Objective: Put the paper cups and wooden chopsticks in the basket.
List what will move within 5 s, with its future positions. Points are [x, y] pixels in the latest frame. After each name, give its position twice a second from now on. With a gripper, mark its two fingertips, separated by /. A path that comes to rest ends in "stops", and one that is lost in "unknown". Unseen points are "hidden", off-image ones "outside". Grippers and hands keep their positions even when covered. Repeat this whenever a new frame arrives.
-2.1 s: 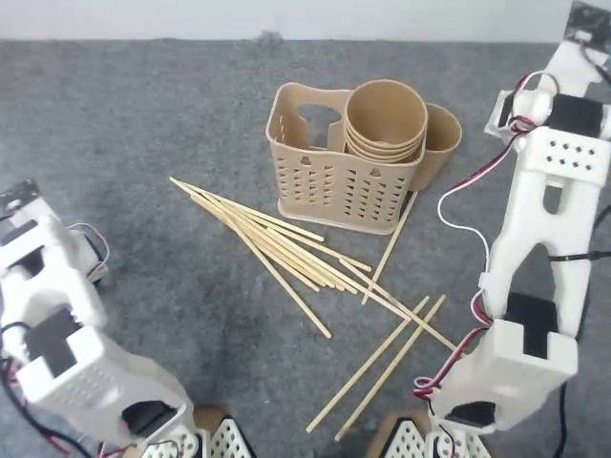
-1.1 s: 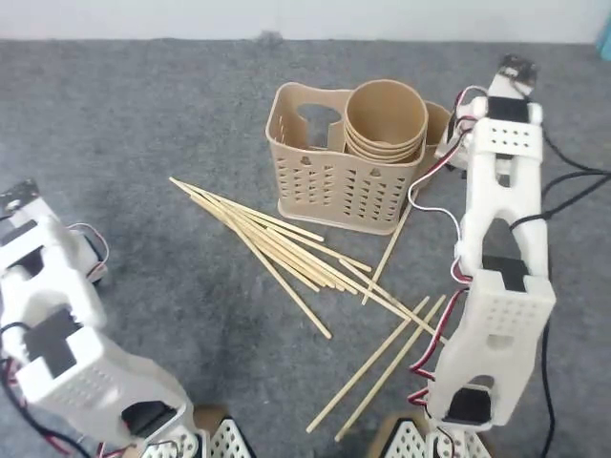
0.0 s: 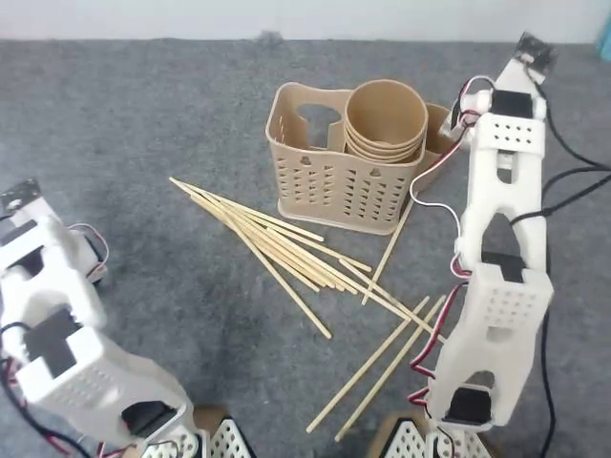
brown paper cup: [432, 145] [432, 150] [493, 98] [432, 55] [394, 71] [394, 86] [398, 102] [387, 113] stops
right gripper: [445, 136]/[464, 149] [447, 153]/[455, 158] [508, 114]/[516, 119] [445, 92]/[453, 95] [411, 101]/[419, 104] [411, 112]/[421, 114] [435, 128]/[449, 131] [477, 170]/[506, 176] [454, 244]/[480, 248] [423, 271]/[446, 270] [392, 298]/[412, 291]

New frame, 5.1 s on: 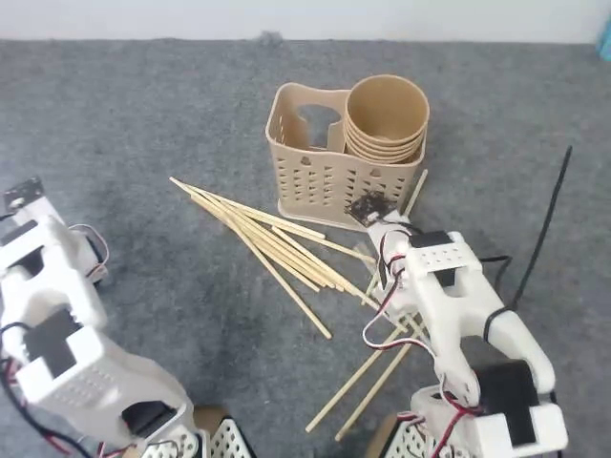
wooden chopstick: [400, 307] [418, 301] [441, 272] [454, 199] [401, 103] [353, 82] [348, 101] [350, 108] stops
left gripper: [78, 284]/[97, 273] [78, 284]/[97, 273] [78, 284]/[97, 273] [78, 284]/[97, 273] [78, 284]/[97, 273] [78, 284]/[97, 273] [78, 284]/[97, 273] [78, 284]/[98, 272] [78, 283]/[99, 271] [137, 225]/[170, 208] [164, 203]/[196, 187]
right gripper: [386, 303]/[405, 295] [409, 296]/[417, 291] [436, 274]/[445, 268] [443, 189]/[457, 192] [391, 86]/[408, 93] [342, 50]/[365, 52] [383, 102]/[412, 99] [419, 185]/[448, 183] [425, 266]/[449, 271] [424, 261]/[436, 263] [424, 259]/[432, 259]

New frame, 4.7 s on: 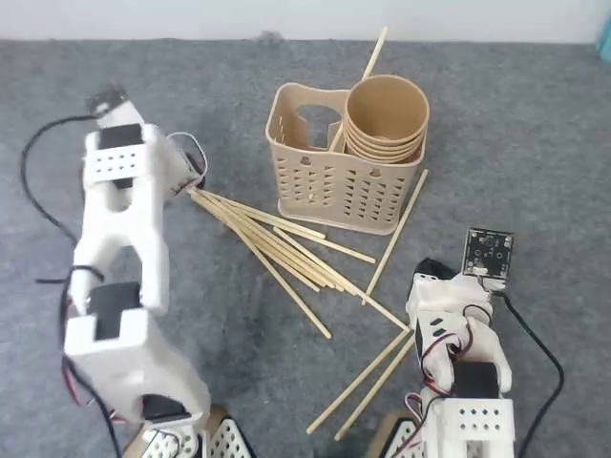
wooden chopstick: [236, 222] [233, 227] [230, 232] [200, 247] [173, 225] [151, 93] [212, 43] [257, 89] [290, 113] [308, 114] [308, 114]
wooden chopstick: [254, 242] [251, 247] [247, 251] [208, 277] [201, 281] stops
wooden chopstick: [279, 277] [276, 280] [273, 282] [226, 321] stops
wooden chopstick: [259, 239] [255, 241] [251, 244] [241, 249] [221, 252] stops
wooden chopstick: [250, 210] [246, 215] [242, 220] stops
wooden chopstick: [299, 233] [297, 238] [295, 243] stops
left gripper: [160, 202]/[199, 183] [166, 204]/[195, 189] [172, 206]/[191, 195] [167, 199]/[174, 196] [138, 170]/[145, 166] [122, 73]/[132, 65] [166, 0]/[178, 0] [219, 12]/[252, 10] [200, 55]/[234, 49] [113, 166]/[143, 154] [126, 196]/[154, 183]
right gripper: [424, 260]/[432, 260] [424, 259]/[432, 259] [424, 259]/[432, 259] [424, 259]/[432, 259] [424, 259]/[432, 259] [424, 259]/[432, 259] [424, 259]/[432, 259] [424, 254]/[432, 254] [424, 254]/[432, 254] [424, 264]/[434, 265] [423, 278]/[440, 281]

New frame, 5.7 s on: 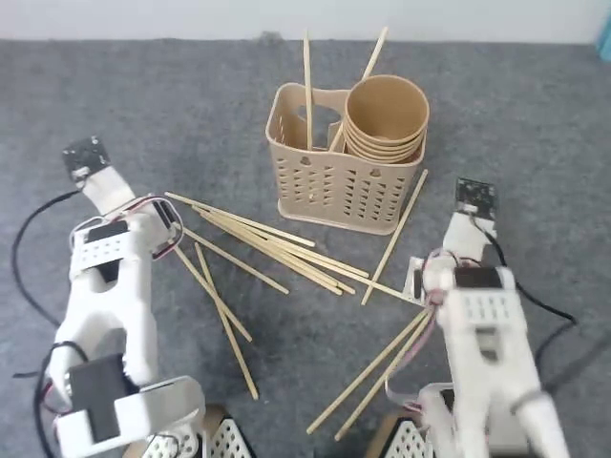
wooden chopstick: [390, 368] [393, 364] [392, 364] [414, 361] [425, 355] [419, 352] [410, 351] [409, 350] [419, 336] [432, 259] [403, 137]
wooden chopstick: [201, 281] [201, 281] [201, 281] [201, 281] [201, 281] [201, 281] [201, 281] [190, 289] [186, 293] [180, 288] [179, 286]
wooden chopstick: [369, 367] [358, 332] [352, 308] [351, 299] [351, 304] [351, 306] [350, 307] stops
wooden chopstick: [226, 321] [226, 321] [226, 321] [226, 321] [226, 321] [226, 321] [226, 321] [219, 331] stops
wooden chopstick: [221, 252] [221, 252] [221, 252] [221, 252] [221, 252] [221, 252] [221, 252] [197, 275] [188, 284] [189, 289] [190, 290]
left gripper: [143, 239]/[170, 223] [143, 239]/[170, 223] [143, 239]/[170, 223] [143, 239]/[170, 223] [143, 239]/[170, 223] [145, 235]/[172, 219] [147, 230]/[175, 213] [149, 229]/[163, 220] [144, 227]/[154, 222] [136, 229]/[156, 217] [134, 229]/[157, 216]
right gripper: [420, 298]/[449, 303] [430, 302]/[453, 307] [432, 302]/[456, 311] [434, 305]/[455, 311] [457, 292]/[469, 297] [450, 292]/[460, 296] [435, 296]/[445, 301] [432, 297]/[442, 302] [447, 281]/[456, 285] [465, 188]/[476, 192] [440, 64]/[454, 66]

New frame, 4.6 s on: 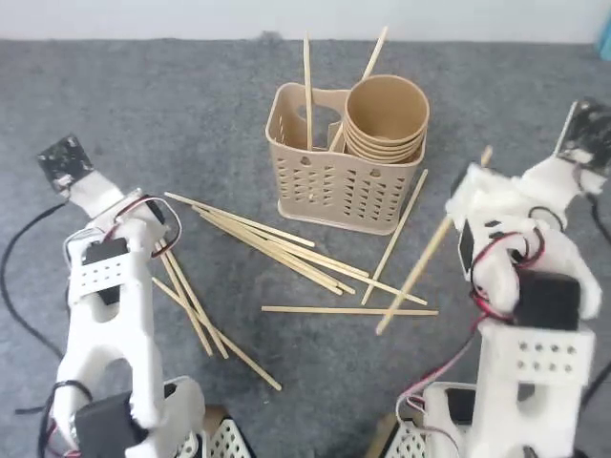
wooden chopstick: [434, 240] [393, 111] [353, 61] [342, 84] [342, 117] stops
wooden chopstick: [179, 286] [179, 286] [179, 286] [179, 286] [179, 286] [179, 286] [179, 286] [179, 286] [179, 286] [174, 275] [149, 221]
left gripper: [134, 229]/[157, 216] [134, 229]/[157, 216] [134, 230]/[157, 216] [134, 230]/[157, 217] [134, 230]/[157, 217] [128, 232]/[152, 215] [128, 232]/[152, 215] [133, 230]/[152, 217] [139, 227]/[152, 219] [136, 211]/[145, 206] [102, 142]/[111, 136]
right gripper: [469, 166]/[480, 170] [428, 43]/[443, 44] [376, 0]/[393, 0] [345, 22]/[367, 21] [344, 81]/[371, 81] [419, 205]/[441, 210] [424, 256]/[435, 257] [420, 263]/[428, 263] [418, 263]/[427, 263] [418, 262]/[426, 262] [422, 258]/[430, 258]

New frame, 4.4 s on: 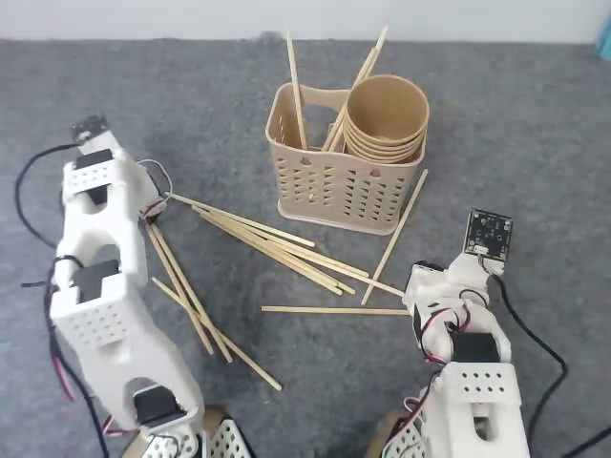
wooden chopstick: [179, 286] [154, 232] [129, 177] [141, 84] [216, 69] [248, 82] [287, 100] [338, 122] stops
left gripper: [143, 225]/[152, 220] [109, 156]/[118, 150] [74, 86]/[84, 79] [76, 2]/[87, 0] [137, 0]/[149, 0] [183, 0]/[199, 0] [199, 34]/[223, 31] [170, 120]/[206, 109] [162, 179]/[193, 165] stops
right gripper: [417, 263]/[426, 263] [421, 259]/[429, 259] [425, 255]/[432, 254] [425, 255]/[432, 254] [425, 255]/[432, 254] [425, 252]/[433, 251] [426, 250]/[434, 249] [427, 249]/[434, 248] [411, 262]/[424, 264] [386, 253]/[410, 258] [376, 272]/[401, 277]

